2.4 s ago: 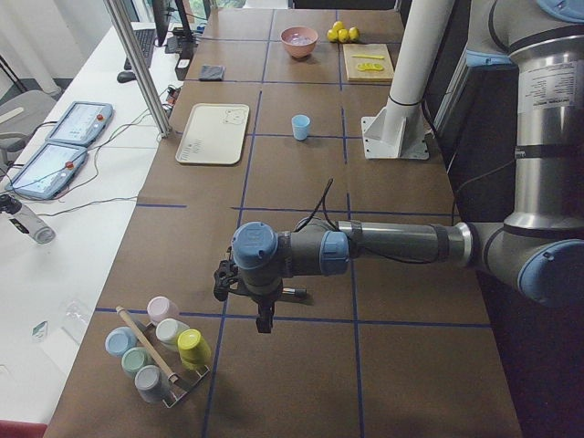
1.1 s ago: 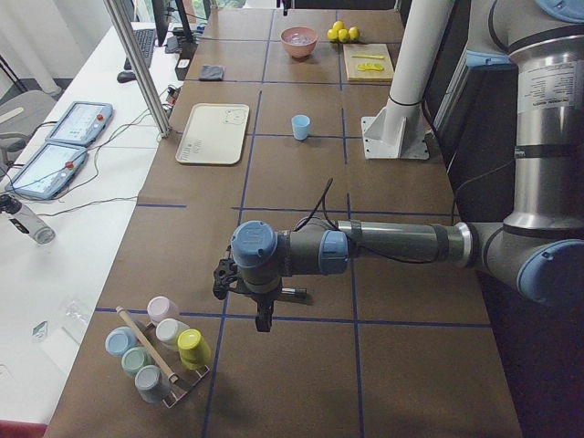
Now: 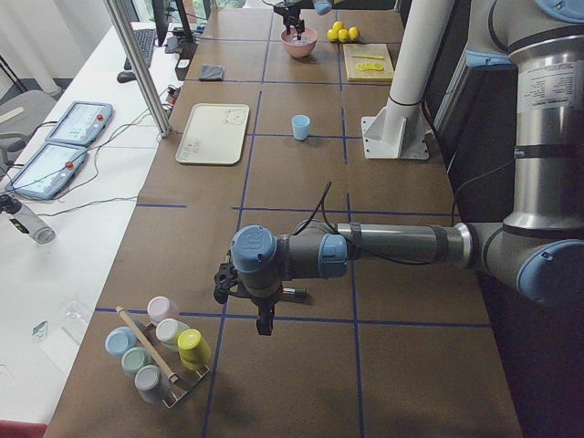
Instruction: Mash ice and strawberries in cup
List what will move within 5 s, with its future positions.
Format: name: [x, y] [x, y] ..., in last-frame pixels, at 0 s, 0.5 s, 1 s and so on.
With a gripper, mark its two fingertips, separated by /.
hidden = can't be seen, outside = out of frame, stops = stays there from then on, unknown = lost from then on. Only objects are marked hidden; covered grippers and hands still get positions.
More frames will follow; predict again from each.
clear ice cube: [298, 38] [297, 38] [296, 37] [288, 31] [276, 26] [283, 48] [290, 69] [294, 87] [297, 103] [300, 117] hidden
robot's right gripper: [302, 45]/[292, 40] [302, 46]/[295, 43] [299, 46]/[297, 45] [291, 36]/[289, 35] [278, 32]/[278, 30] [278, 45]/[278, 43] [290, 71]/[289, 69] [297, 94]/[297, 92] [299, 111]/[299, 108] [302, 120]/[302, 117] [306, 123]/[305, 116]

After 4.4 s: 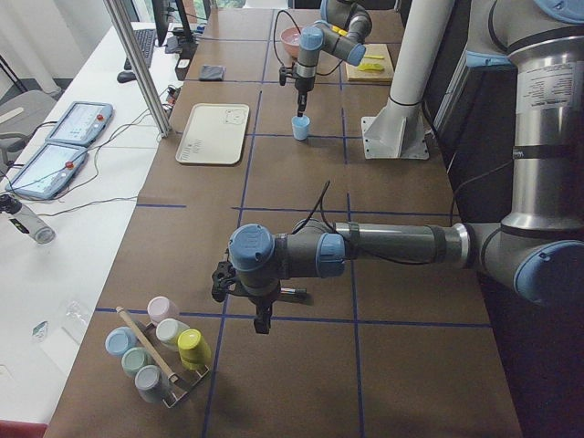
robot's left gripper: [267, 326]/[272, 292] [267, 327]/[272, 293] [267, 327]/[272, 293] [268, 328]/[273, 294] [269, 328]/[273, 294] [269, 329]/[274, 295] [274, 333]/[278, 299] [279, 339]/[282, 304] stops
robot's right gripper: [302, 119]/[302, 116] [305, 122]/[305, 117] [304, 119]/[303, 107] [289, 87]/[287, 77] [286, 52]/[282, 43] [284, 40]/[280, 31] [289, 35]/[286, 27] [293, 39]/[290, 32] [298, 41]/[295, 34] [298, 44]/[296, 38] [301, 43]/[299, 38]

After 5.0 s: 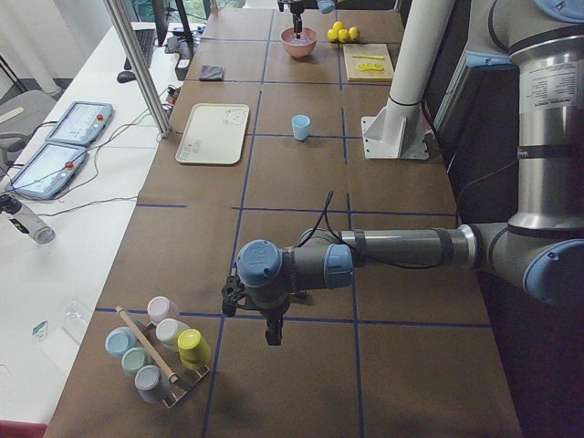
clear ice cube: [298, 39] [297, 38] [295, 36] [288, 35] [281, 34] [283, 48] [288, 69] [292, 87] [295, 105] hidden hidden
robot's right gripper: [301, 43]/[299, 38] [301, 43]/[299, 39] [298, 41]/[298, 39] [291, 30]/[291, 28] [282, 33]/[281, 31] [283, 48]/[283, 47] [295, 78]/[295, 76] [303, 98]/[303, 95] [300, 111]/[301, 109] [299, 115]/[300, 112] [300, 117]/[302, 108]

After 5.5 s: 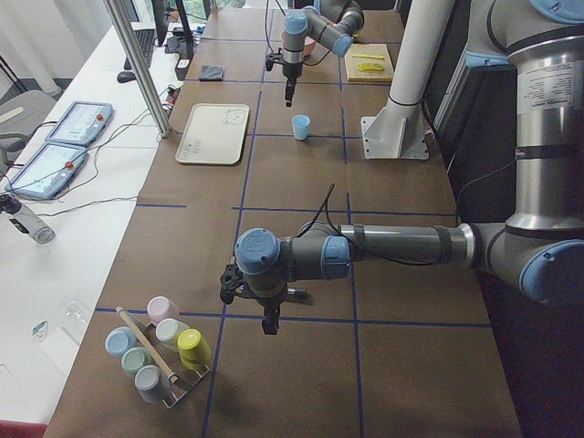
robot's right gripper: [291, 109]/[294, 98] [270, 76]/[271, 67] [272, 38]/[269, 30] [292, 22]/[288, 15] [298, 30]/[293, 23] [300, 37]/[295, 30] [304, 39]/[299, 32] [307, 43]/[302, 36] stops

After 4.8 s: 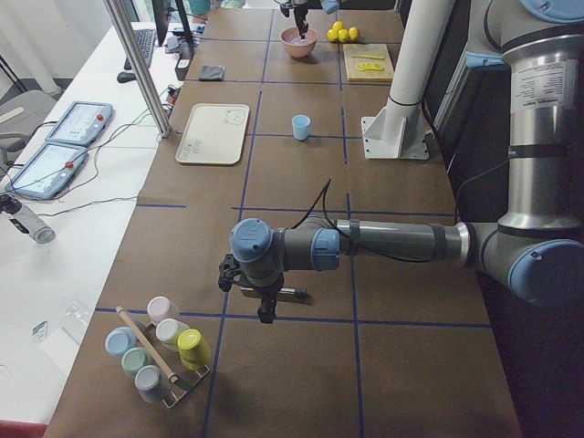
clear ice cube: [303, 38] [295, 44] [288, 49] [286, 65] [291, 90] [296, 115] [299, 119] hidden hidden hidden hidden
robot's left gripper: [272, 317]/[279, 285] [272, 317]/[278, 285] [272, 317]/[278, 285] [272, 316]/[278, 284] [272, 316]/[279, 284] [273, 315]/[279, 284] [274, 314]/[281, 283] [274, 314]/[281, 283] [271, 312]/[279, 281] [262, 307]/[271, 276] [240, 302]/[253, 274]
robot's right gripper: [306, 43]/[304, 41] [297, 38]/[296, 36] [286, 46]/[285, 44] [288, 73]/[288, 71] [290, 102]/[291, 99] [298, 117]/[299, 115] [302, 121]/[303, 118] [303, 124]/[305, 115] [297, 120]/[300, 107] [272, 92]/[274, 82] [263, 55]/[261, 45]

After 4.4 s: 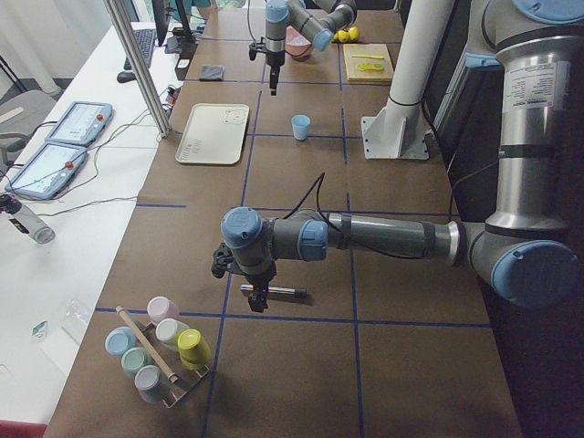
red strawberry: hidden hidden [306, 238] [306, 238] [306, 238] [306, 238] [306, 238] [306, 238] [306, 238] [306, 238] [300, 215]
robot's left gripper: [264, 307]/[273, 277] [244, 304]/[256, 276] [223, 287]/[239, 261] [225, 270]/[241, 245] [253, 243]/[263, 219] [281, 238]/[286, 215] [295, 241]/[299, 219] [301, 247]/[305, 227] [306, 249]/[310, 229] [307, 245]/[309, 235] [304, 226]/[306, 219]
robot's right gripper: [276, 98]/[278, 87] [262, 60]/[261, 50] [273, 27]/[268, 20] [296, 11]/[292, 4] [300, 7]/[297, 1] stops

